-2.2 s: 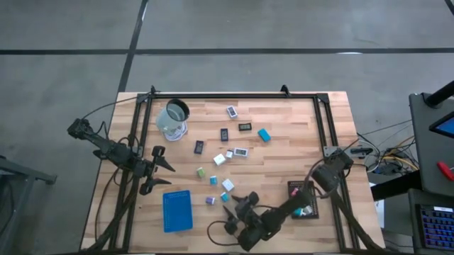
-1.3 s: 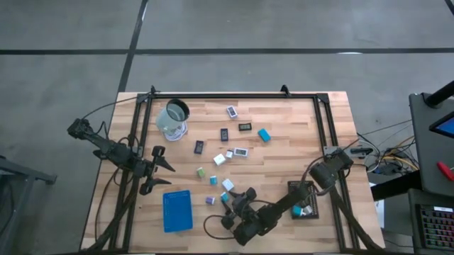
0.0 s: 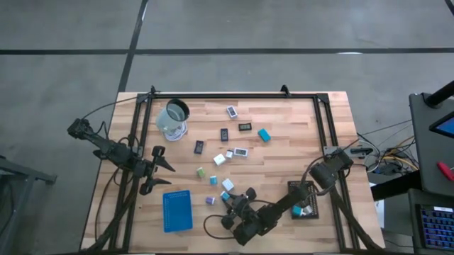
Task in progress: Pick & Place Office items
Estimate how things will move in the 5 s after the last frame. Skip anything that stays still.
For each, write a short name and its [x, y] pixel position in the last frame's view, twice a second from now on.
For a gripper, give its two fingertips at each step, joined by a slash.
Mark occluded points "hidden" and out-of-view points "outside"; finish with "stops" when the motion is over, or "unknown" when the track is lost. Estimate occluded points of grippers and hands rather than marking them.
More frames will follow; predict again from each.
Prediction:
teal thread spool: [225, 196] [226, 199] [232, 199] [245, 198] [268, 197] [280, 198] hidden hidden hidden hidden hidden
robot's right gripper: [223, 199]/[227, 194] [223, 199]/[227, 195] [227, 205]/[231, 200] [243, 202]/[247, 197] [268, 200]/[272, 196] [289, 203]/[294, 200] [300, 203]/[307, 201] [299, 207]/[305, 205] [297, 208]/[302, 206] stops

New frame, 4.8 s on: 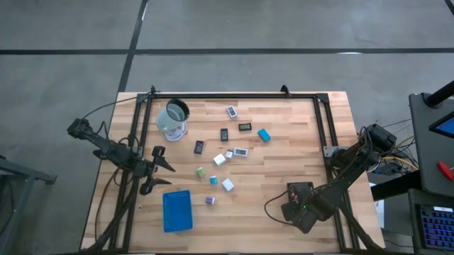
robot's right gripper: [295, 209]/[303, 206] [294, 209]/[303, 206] [294, 211]/[303, 208] [298, 199]/[307, 196] [283, 175]/[291, 170] [260, 159]/[268, 153] [237, 174]/[245, 167] [228, 184]/[236, 177] [225, 183]/[232, 177] [223, 182]/[229, 176] [223, 186]/[229, 180]

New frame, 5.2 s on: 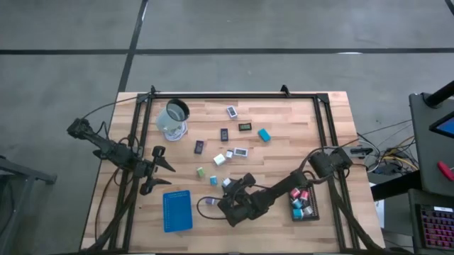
white charger block: [228, 184] [228, 184] [228, 184] [228, 184] [237, 185] [247, 185] [258, 186] [281, 196] hidden hidden hidden
robot's right gripper: [223, 186]/[229, 179] [223, 185]/[229, 179] [223, 185]/[229, 179] [223, 185]/[229, 179] [223, 183]/[229, 177] [230, 183]/[236, 176] [250, 190]/[255, 183] [279, 200]/[286, 195] [297, 209]/[305, 206] [298, 206]/[307, 204] [299, 204]/[308, 203]

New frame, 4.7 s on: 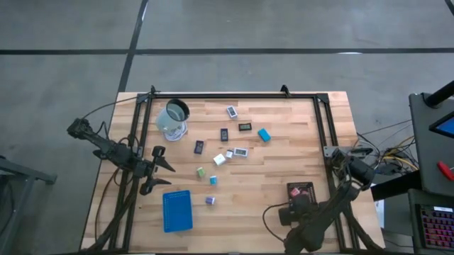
robot's right gripper: [298, 205]/[307, 203] [299, 204]/[308, 203] [298, 205]/[308, 204] [299, 205]/[308, 204] [298, 205]/[308, 204] [297, 205]/[309, 204] [297, 206]/[309, 205] [296, 206]/[308, 204] [285, 195]/[296, 191] [267, 180]/[277, 173] [250, 160]/[261, 154]

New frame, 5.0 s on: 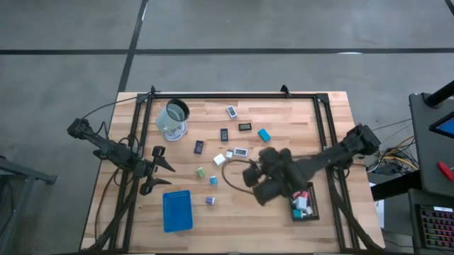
robot's right gripper: [250, 160]/[261, 154] [233, 151]/[242, 146] [226, 147]/[236, 146] [225, 148]/[235, 149] [224, 151]/[233, 152] [225, 152]/[235, 153] [225, 150]/[235, 146] [227, 155]/[235, 147] [235, 154]/[241, 145] [250, 146]/[253, 133] [259, 146]/[262, 133]

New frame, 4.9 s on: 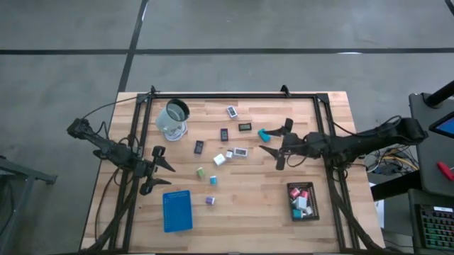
robot's left gripper: [175, 172]/[172, 184] [175, 172]/[172, 184] [175, 172]/[172, 184] [175, 172]/[172, 184] [175, 173]/[170, 185] [181, 163]/[179, 175] [188, 155]/[187, 167] [205, 149]/[205, 160] [217, 148]/[220, 157] [223, 148]/[228, 155] [225, 150]/[230, 157]

